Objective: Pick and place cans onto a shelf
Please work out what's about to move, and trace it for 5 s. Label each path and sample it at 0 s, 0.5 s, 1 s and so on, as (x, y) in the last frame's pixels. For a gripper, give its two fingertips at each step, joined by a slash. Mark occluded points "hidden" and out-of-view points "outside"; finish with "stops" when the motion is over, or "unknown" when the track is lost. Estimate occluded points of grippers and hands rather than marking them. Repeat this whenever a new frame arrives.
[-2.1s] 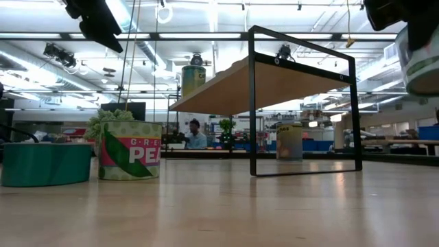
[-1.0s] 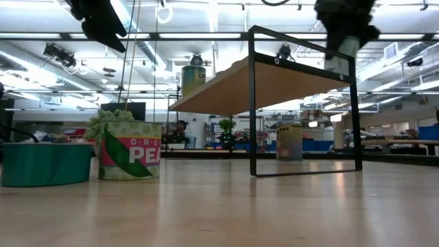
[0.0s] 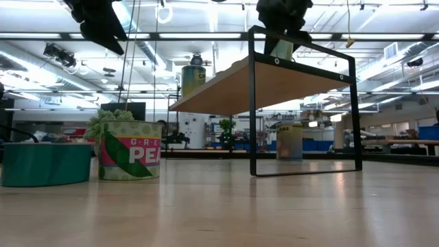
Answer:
pale green can: (279, 57) (273, 59) (269, 67) (267, 69) stops
robot's right gripper: (265, 55)/(277, 64) (255, 62)/(268, 71) (250, 70)/(265, 78) (248, 69)/(265, 79) (244, 53)/(261, 64) (262, 46)/(278, 54) (275, 86)/(289, 92) (283, 106)/(295, 111) (275, 113)/(284, 117) (280, 124)/(288, 126) (280, 127)/(288, 126)

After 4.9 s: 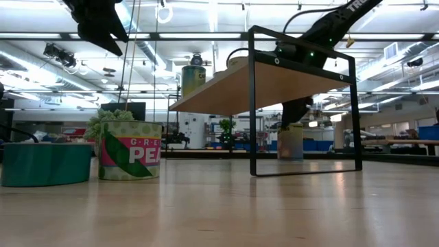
yellow peaches can: (290, 141) (291, 141) (292, 141) (293, 141) (297, 132) (288, 89) (259, 39) (229, 27) (218, 48) (209, 66) (210, 71)
robot's right gripper: (282, 128)/(289, 127) (281, 127)/(289, 127) (282, 131)/(289, 130) (281, 128)/(288, 127) (287, 118)/(293, 118) (282, 78)/(291, 81) (259, 20)/(268, 29) outside/(224, 10) (201, 29)/(211, 41) (201, 48)/(208, 56) (200, 55)/(207, 61)

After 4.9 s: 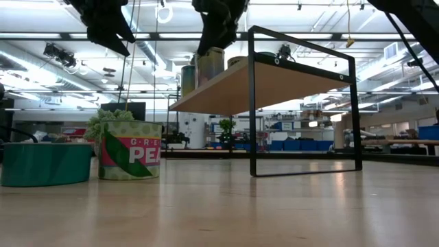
short beige can: (239, 65) (239, 65) (239, 65) (239, 65) (239, 65) (239, 65) (239, 65) (239, 65) (237, 67) (234, 70) (233, 72)
robot's right gripper: (200, 54)/(207, 60) (199, 58)/(207, 63) (196, 57)/(205, 63) (196, 57)/(205, 63) (200, 57)/(210, 60) (195, 63)/(208, 64) (220, 43)/(231, 49) (243, 49)/(247, 52) (245, 60)/(247, 61) (235, 69)/(237, 67) (236, 59)/(239, 58)

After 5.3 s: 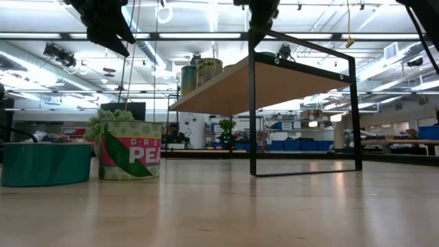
robot's left gripper: (129, 56)/(135, 44) (130, 55)/(135, 45) (129, 56)/(134, 47) (129, 56)/(134, 47) (129, 56)/(134, 47) (121, 57)/(117, 36) (127, 54)/(126, 32) (129, 50)/(131, 24) (132, 45)/(133, 15) (134, 45)/(136, 17) (136, 47)/(138, 19)
robot's right gripper: (249, 41)/(250, 49) (260, 42)/(255, 46) (273, 48)/(271, 50) (260, 78)/(263, 73) (259, 83)/(266, 79) (271, 67)/(276, 65) (295, 27)/(307, 34) (326, 6)/(334, 20) (382, 38)/(391, 53) (421, 51)/(427, 68) outside

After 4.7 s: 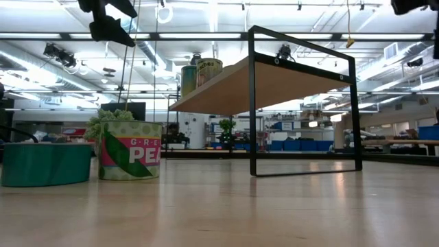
red and white can: hidden hidden hidden hidden hidden hidden hidden (437, 107) (399, 75) (342, 53) (292, 45)
robot's right gripper: outside outside outside outside outside outside outside (436, 109)/outside (380, 86)/(416, 98) (321, 51)/(337, 65) (276, 44)/(271, 57)

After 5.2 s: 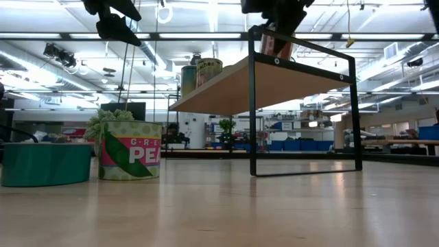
red and white can: (277, 43) (276, 54) (274, 64) (274, 69) hidden hidden hidden hidden hidden hidden hidden
robot's left gripper: (141, 45)/(141, 21) (140, 45)/(140, 22) (140, 46)/(139, 23) (138, 47)/(137, 24) (138, 47)/(137, 24) (138, 47)/(137, 24) (128, 33)/outside (121, 52)/(94, 13) (122, 106)/(87, 95) (141, 133)/(97, 132) (148, 149)/(108, 154)
robot's right gripper: (276, 50)/(265, 62) (279, 65)/(263, 72) (281, 64)/(261, 73) (284, 66)/(262, 68) (276, 67)/(258, 64) (273, 68)/(256, 61) (273, 66)/(258, 58) (279, 26)/(274, 24) outside outside outside

